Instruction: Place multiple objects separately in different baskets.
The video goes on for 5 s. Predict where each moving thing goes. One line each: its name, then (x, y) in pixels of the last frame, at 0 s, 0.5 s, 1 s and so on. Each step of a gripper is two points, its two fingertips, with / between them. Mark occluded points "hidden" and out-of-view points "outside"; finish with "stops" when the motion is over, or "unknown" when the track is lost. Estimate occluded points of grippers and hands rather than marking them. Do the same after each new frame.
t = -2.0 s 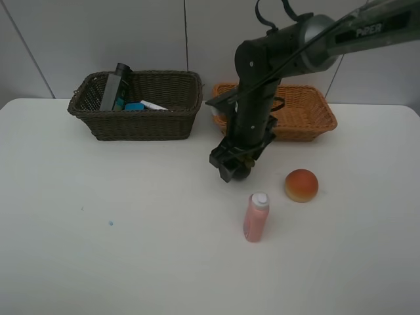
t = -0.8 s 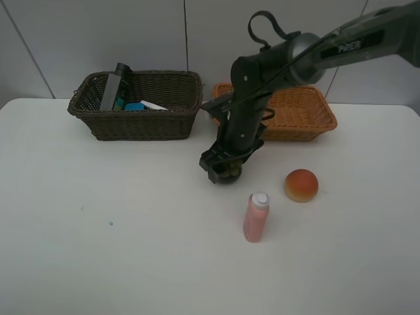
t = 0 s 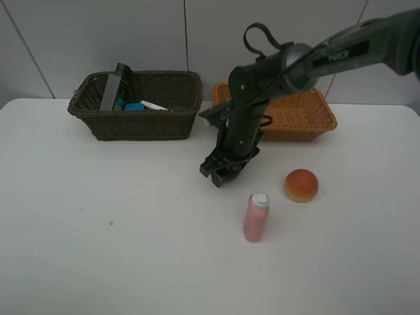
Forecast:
dark round mangosteen: (228, 170) (245, 132) (286, 95) (303, 88) (292, 101) stops
orange-red peach: (301, 185) (301, 185) (301, 185) (301, 185) (301, 185) (301, 185) (301, 185) (302, 186) (304, 187) (306, 188) (298, 151)
black robot gripper: (218, 186)/(236, 171) (237, 146)/(255, 134) (274, 106)/(297, 99) (298, 95)/(325, 94) (303, 102)/(332, 108) (298, 144)/(336, 141) (286, 174)/(324, 164) (284, 180)/(320, 168) (287, 189)/(321, 175) (290, 197)/(323, 183) (281, 159)/(314, 148)

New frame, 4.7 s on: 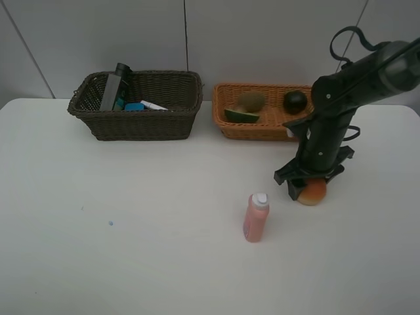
orange-red peach: (310, 189) (291, 129) (276, 103) (269, 110) hidden hidden hidden (269, 110) stops
black robot gripper: (294, 199)/(327, 184) (274, 136)/(307, 128) (267, 107)/(302, 102) (269, 125)/(307, 118) (260, 171)/(302, 158) (251, 215)/(297, 198) (239, 209)/(286, 194) (236, 214)/(281, 197) (240, 218)/(277, 203) (245, 223)/(274, 209) (249, 226)/(270, 215)

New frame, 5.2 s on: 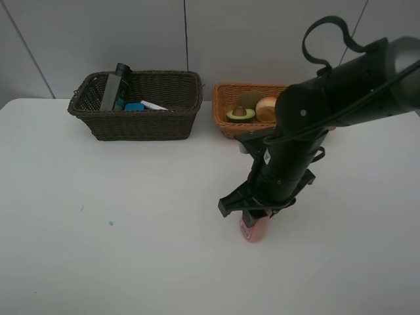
pink bottle with white cap: (257, 219) (243, 149) (184, 69) (185, 75) (172, 98) (165, 111) stops
black robot gripper: (249, 226)/(270, 215) (234, 159)/(259, 146) (175, 77)/(196, 68) (177, 81)/(195, 74) (175, 88)/(208, 81) (177, 78)/(218, 72) (278, 65)/(318, 64) (336, 86)/(379, 89) outside outside outside

